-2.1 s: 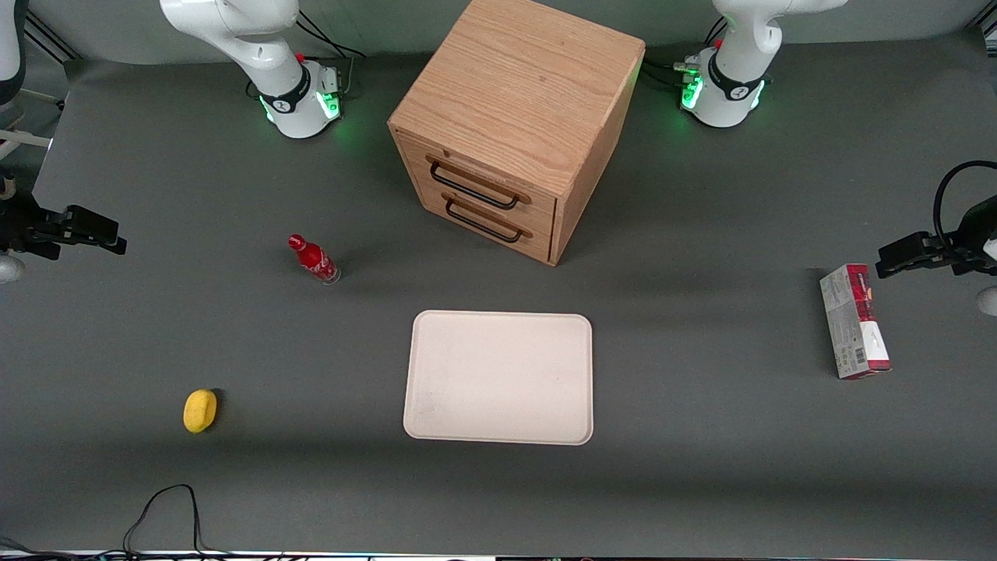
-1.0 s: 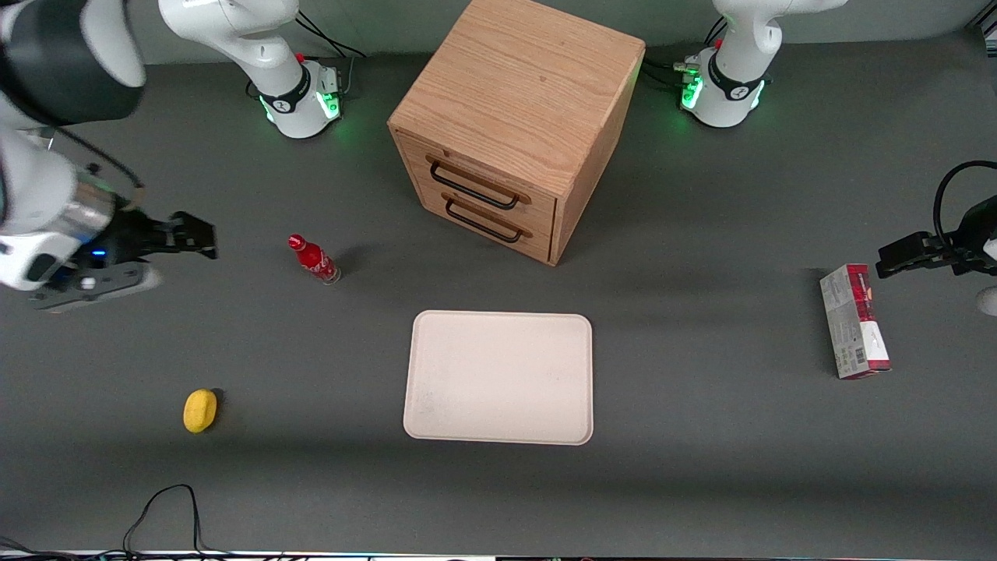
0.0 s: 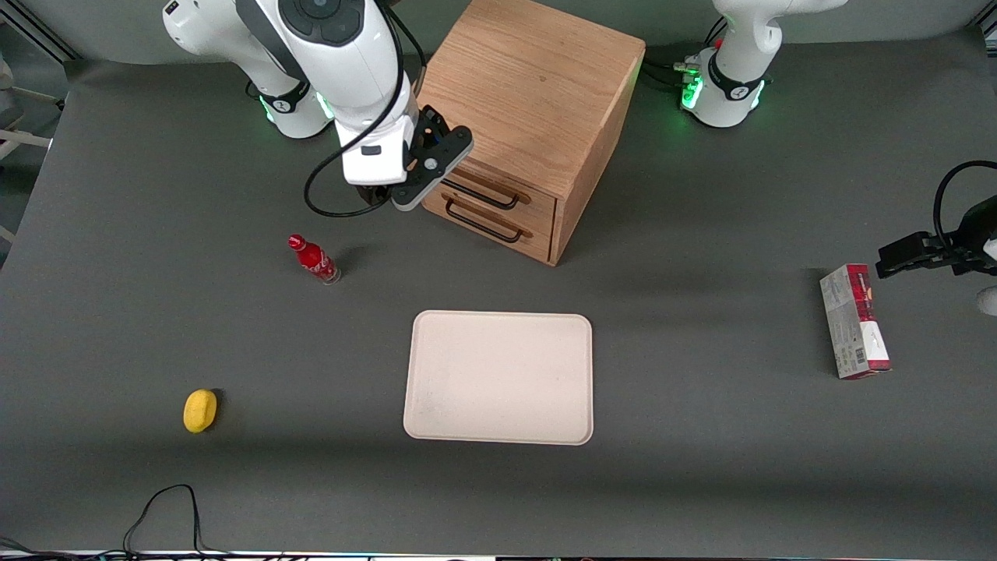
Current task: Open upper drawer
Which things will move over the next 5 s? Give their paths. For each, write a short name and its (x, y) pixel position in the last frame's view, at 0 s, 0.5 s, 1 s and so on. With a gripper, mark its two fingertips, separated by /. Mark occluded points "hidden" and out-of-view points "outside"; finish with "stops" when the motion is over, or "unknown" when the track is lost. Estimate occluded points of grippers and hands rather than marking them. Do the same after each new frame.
wooden upper drawer with black handle: (505, 126) (505, 126) (505, 126) (505, 126) (505, 126) (505, 126) (505, 126) (505, 127) (501, 133) (496, 143) (486, 161)
gripper: (392, 199)/(432, 159) (415, 192)/(447, 145) (424, 201)/(455, 155) (436, 216)/(464, 172) (440, 224)/(467, 182) (439, 229)/(466, 188) (441, 230)/(466, 188) (445, 235)/(465, 192) (442, 244)/(464, 202) (436, 253)/(459, 211) (433, 275)/(458, 233)

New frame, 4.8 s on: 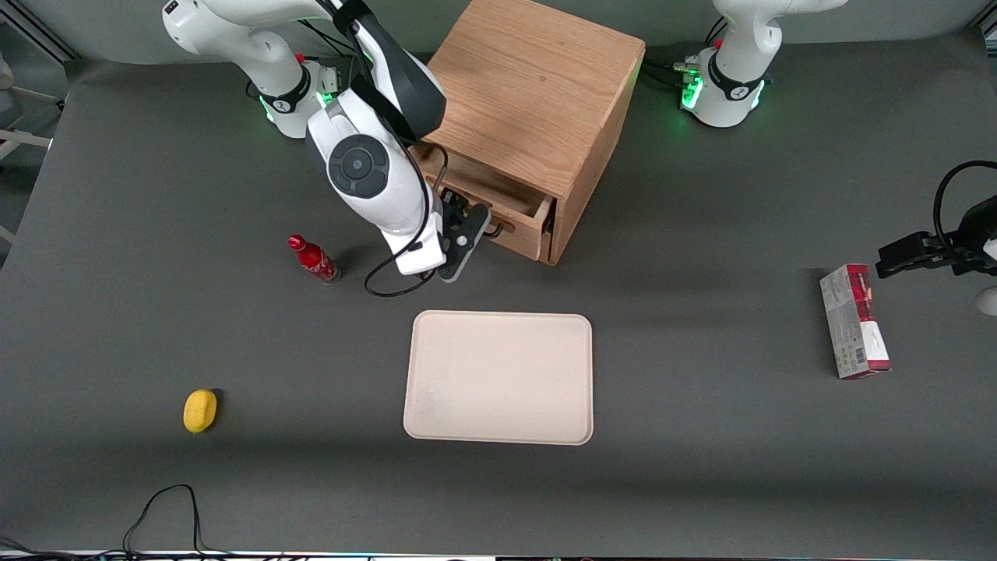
wooden upper drawer with black handle: (491, 153) (480, 173) (470, 191) (460, 208) (453, 221) (448, 230) stops
gripper: (436, 265)/(460, 223) (424, 288)/(450, 247) (407, 305)/(436, 265) (389, 321)/(419, 282) (380, 336)/(412, 297) (374, 349)/(405, 310) (370, 354)/(402, 315) (360, 345)/(393, 303) (301, 306)/(339, 260) (194, 276)/(241, 237) (121, 256)/(181, 235)

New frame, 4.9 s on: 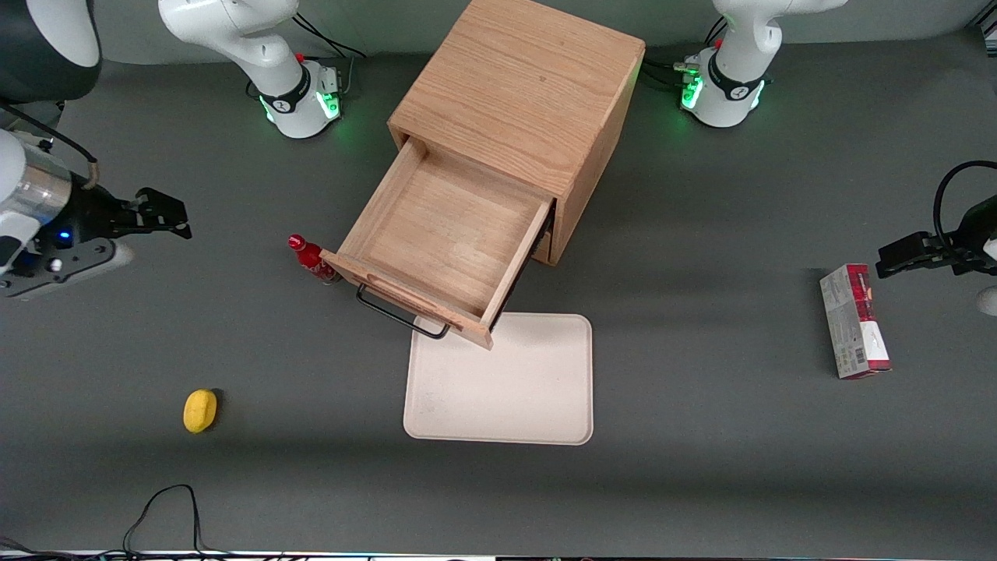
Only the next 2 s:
gripper: (128, 257)/(187, 234) (75, 251)/(134, 239) (72, 255)/(132, 249) stops

